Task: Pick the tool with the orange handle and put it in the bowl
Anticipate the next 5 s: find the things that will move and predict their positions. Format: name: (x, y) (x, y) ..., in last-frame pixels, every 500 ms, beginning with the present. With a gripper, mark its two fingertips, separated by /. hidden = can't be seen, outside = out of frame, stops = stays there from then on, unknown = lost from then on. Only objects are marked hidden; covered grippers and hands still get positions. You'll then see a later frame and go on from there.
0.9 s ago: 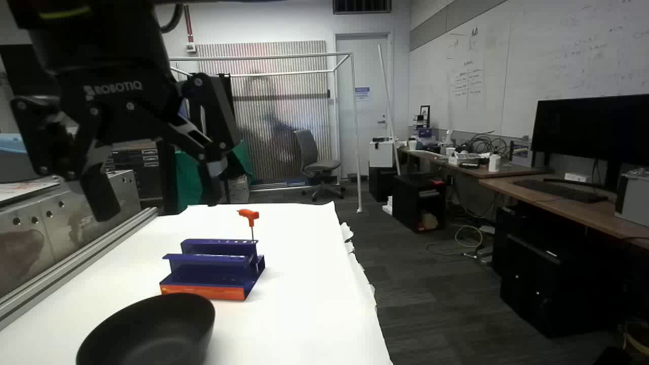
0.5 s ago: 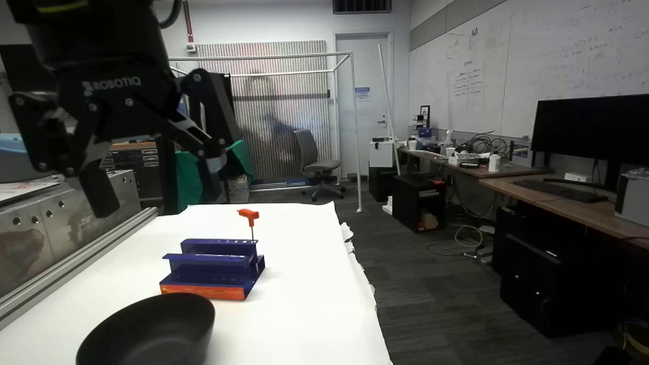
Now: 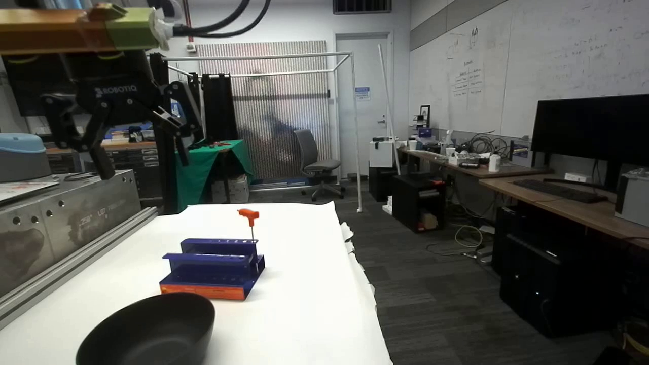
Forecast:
orange T-handle hex key: (251, 232) (251, 232) (251, 232) (251, 232) (251, 232) (251, 230) (237, 204) (224, 177) (211, 192) (199, 229) (186, 265)
gripper: (185, 165)/(114, 177) (205, 175)/(156, 183) (221, 182)/(178, 190) (242, 199)/(203, 205) (263, 207)/(225, 212) (258, 217)/(238, 220) (253, 216)/(244, 217) (231, 161)/(222, 161) (232, 181)/(222, 180) (211, 222)/(203, 219) (199, 250)/(193, 245)

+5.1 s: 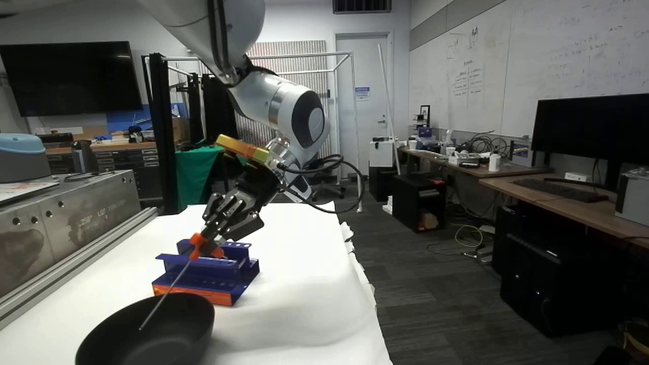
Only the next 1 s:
orange T-handle hex key: (185, 270) (198, 314) (197, 323)
gripper: (202, 256)/(195, 251) (216, 298)/(208, 293) (223, 320)/(200, 309)

